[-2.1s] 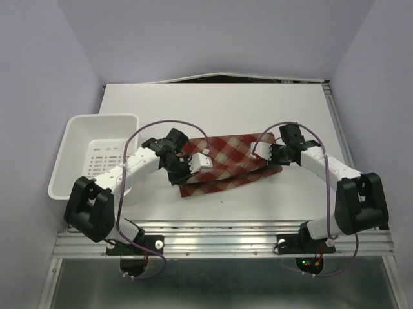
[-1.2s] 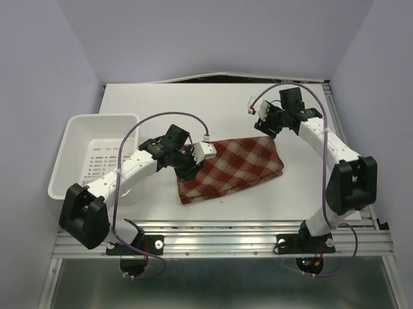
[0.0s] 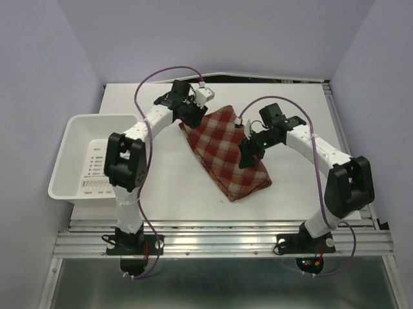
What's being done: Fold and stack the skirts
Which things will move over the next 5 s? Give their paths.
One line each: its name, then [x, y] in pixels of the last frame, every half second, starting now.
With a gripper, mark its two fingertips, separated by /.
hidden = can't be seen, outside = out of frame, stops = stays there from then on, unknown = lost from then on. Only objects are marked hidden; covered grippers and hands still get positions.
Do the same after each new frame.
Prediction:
red plaid skirt: [225, 152] [225, 152] [222, 150] [221, 149] [220, 152] [222, 167] [224, 179] [223, 176] [220, 174] stops
robot's left gripper: [195, 120]/[201, 125] [207, 173]/[209, 186] [214, 183]/[212, 201] [235, 179]/[233, 196] [233, 191]/[233, 191] [230, 206]/[230, 207] [233, 213]/[233, 214] [230, 165]/[230, 165] [219, 153]/[219, 154] [220, 152]/[220, 155] [211, 114]/[218, 125]
robot's right gripper: [239, 168]/[243, 159] [237, 180]/[240, 176] [230, 178]/[233, 177] [228, 177]/[231, 177] [227, 177]/[231, 176] [225, 132]/[234, 126] [224, 139]/[228, 135] [224, 154]/[225, 153] [225, 158]/[225, 157] [224, 147]/[229, 142] [244, 120]/[251, 118]

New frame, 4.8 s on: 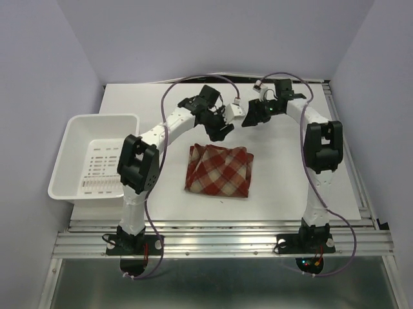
red plaid skirt: [219, 171] [219, 171] [220, 168] [221, 164] [222, 162] [228, 159] [276, 147] [304, 134] [311, 117] [311, 108] [311, 106]
robot's left gripper: [220, 129]/[223, 140] [207, 138]/[214, 146] [203, 151]/[208, 153] [200, 143]/[207, 147] [185, 132]/[197, 140] [167, 136]/[185, 144] [170, 136]/[188, 146] [177, 135]/[194, 145] [176, 137]/[192, 147] [175, 140]/[191, 149] [175, 128]/[192, 137]
robot's right gripper: [241, 126]/[248, 123] [237, 141]/[240, 139] [234, 168]/[237, 167] [234, 159]/[241, 157] [235, 151]/[247, 148] [216, 167]/[231, 160] [269, 154]/[285, 149] [306, 147]/[323, 141] [306, 122]/[322, 115] [304, 110]/[319, 102] [304, 102]/[321, 94]

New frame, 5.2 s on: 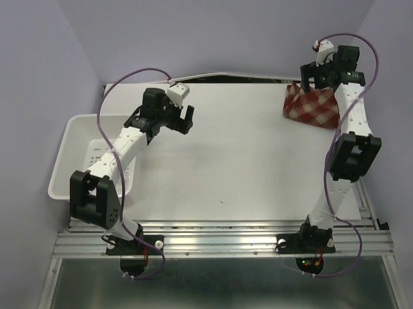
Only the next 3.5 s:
red plaid skirt: [312, 106] [312, 106] [311, 105] [303, 113] [300, 109] [299, 104] stops
robot's left gripper: [174, 114]/[192, 124] [169, 108]/[188, 117] [165, 114]/[184, 122] stops
robot's right gripper: [301, 86]/[321, 78] [295, 101]/[313, 105] [295, 108]/[313, 111] [288, 123]/[305, 122] [287, 112]/[304, 111] [286, 110]/[303, 108] [289, 82]/[307, 80] [271, 143]/[286, 140]

